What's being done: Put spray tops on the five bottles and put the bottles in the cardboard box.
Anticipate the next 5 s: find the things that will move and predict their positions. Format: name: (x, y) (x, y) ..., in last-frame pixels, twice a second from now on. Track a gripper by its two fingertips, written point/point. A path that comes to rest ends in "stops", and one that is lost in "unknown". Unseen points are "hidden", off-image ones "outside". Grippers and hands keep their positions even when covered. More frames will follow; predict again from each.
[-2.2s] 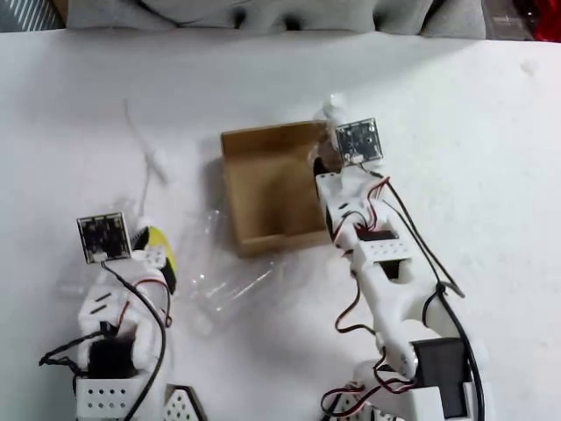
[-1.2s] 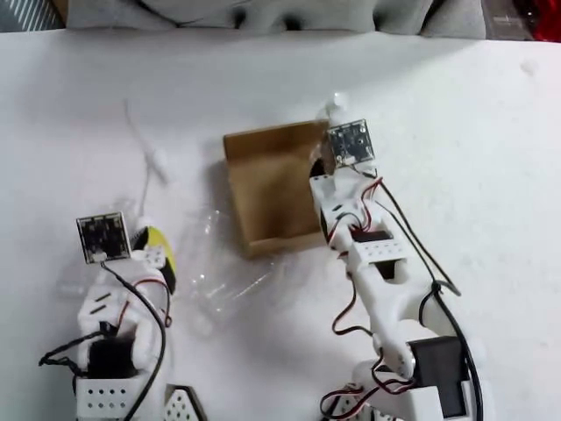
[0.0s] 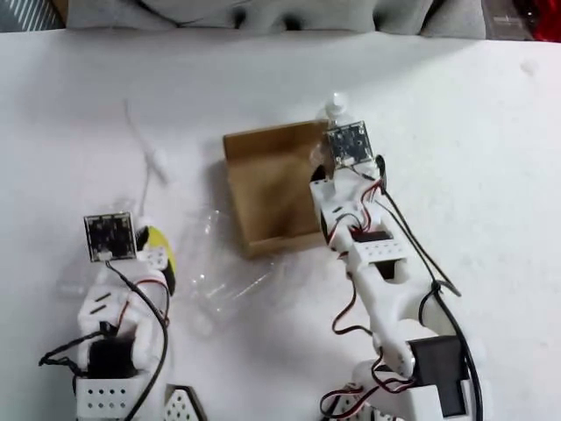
left gripper: (138, 232)/(149, 226) (138, 232)/(149, 226) (138, 232)/(149, 226) (124, 232)/(136, 226) (91, 231)/(102, 225) (58, 230)/(68, 225) (39, 230)/(48, 225) outside outside outside outside
right gripper: (321, 165)/(379, 155) (319, 158)/(380, 155) (319, 156)/(382, 156) (322, 177)/(381, 174) (321, 214)/(365, 207) (320, 251)/(350, 240) (290, 276)/(311, 260) (219, 281)/(239, 261) (156, 236)/(174, 222) (129, 220)/(150, 207) (124, 231)/(153, 214)

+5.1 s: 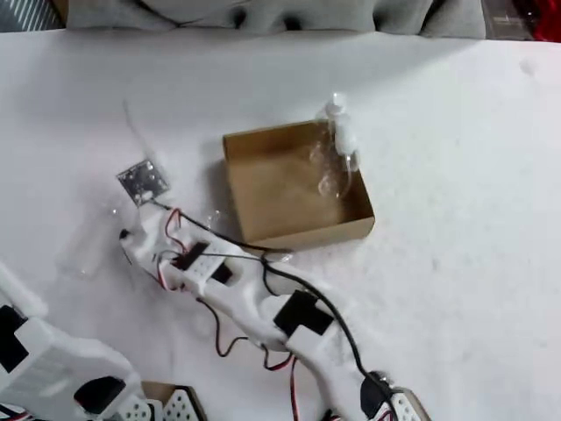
clear plastic bottle: (92, 239) (92, 239) (102, 244) (106, 247) stops
right gripper: (123, 233)/(153, 216) (137, 235)/(153, 226) (150, 228)/(164, 219) (227, 240)/(242, 231) (311, 260)/(326, 256) (392, 281)/(408, 284) (436, 282)/(460, 288) (375, 240)/(412, 238) (253, 198)/(287, 183) (171, 174)/(200, 155) (155, 169)/(178, 154)

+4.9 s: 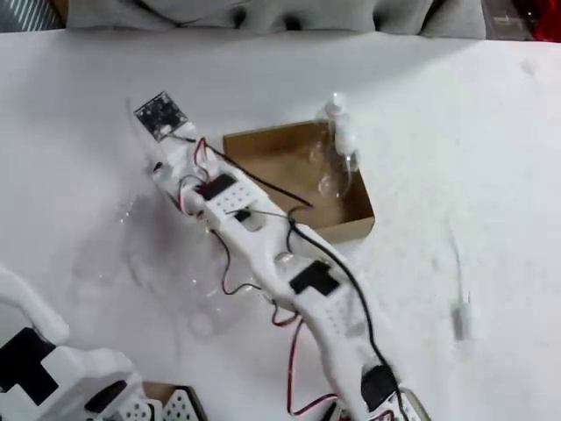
white spray top: (148, 149) (147, 149) hidden hidden (203, 182) (259, 214) (351, 267) (443, 320) (448, 301) (450, 288) (443, 301)
left gripper: outside outside outside outside outside outside outside (42, 241)/(60, 239) (66, 249)/(90, 250) (86, 254)/(114, 259) (86, 255)/(114, 260)
right gripper: (155, 168)/(180, 153) (154, 171)/(169, 161) (166, 163)/(180, 154) (175, 159)/(189, 151) (206, 185)/(220, 175) (279, 230)/(291, 225) (369, 274)/(380, 278) (459, 318)/(469, 332) (471, 293)/(482, 306) (478, 277)/(490, 289) (469, 295)/(481, 306)

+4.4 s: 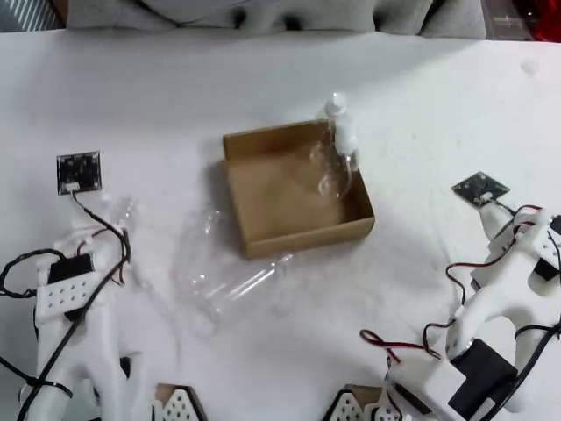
white spray top: (460, 291) (460, 291) (460, 291) (460, 291) (459, 291) (457, 291) (457, 292) (457, 293) (458, 293) (461, 291) (469, 280)
white spray top: (451, 285) (444, 299) (437, 312) (431, 323) (428, 325) (426, 326) (424, 326) (423, 324) (420, 314) (425, 301) (431, 285)
right gripper: (480, 274)/(492, 286) (471, 291)/(483, 303) (461, 309)/(474, 320) (453, 324)/(466, 334) (455, 327)/(466, 339) (457, 331)/(466, 344) (456, 332)/(465, 346) (451, 330)/(462, 344) (451, 319)/(464, 334) (460, 299)/(474, 314) (465, 273)/(480, 287)

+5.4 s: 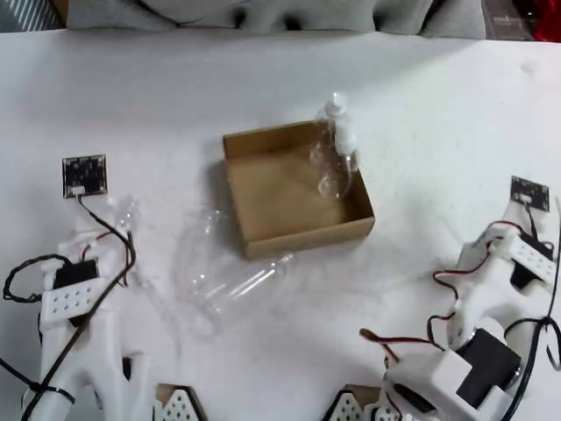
white spray top: (434, 272) (419, 265) stops
right gripper: (466, 251)/(484, 265) (483, 243)/(506, 265) (503, 273)/(524, 298) (497, 278)/(512, 295) (509, 259)/(523, 273) (530, 242)/(542, 254) (532, 252)/(544, 265) (535, 262)/(546, 275) (536, 268)/(547, 282) outside (536, 296)/(547, 310)

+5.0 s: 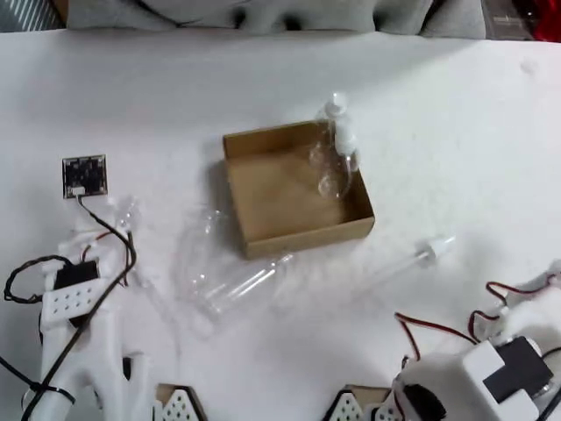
clear plastic bottle: (242, 294) (242, 294) (242, 294) (242, 294) (242, 294) (242, 294) (242, 294) (240, 293) (228, 293) (204, 300) (192, 304)
left gripper: (88, 257)/(116, 261) (88, 257)/(116, 261) (88, 257)/(116, 261) (86, 246)/(114, 250) (181, 269)/(208, 288) (239, 279)/(267, 308) (242, 272)/(273, 303) (223, 266)/(253, 292) (204, 285)/(227, 315) (184, 287)/(199, 324) (178, 286)/(195, 333)
right gripper: (536, 296)/(547, 310) (486, 256)/(498, 268) (466, 270)/(480, 281) (440, 289)/(455, 296) stops

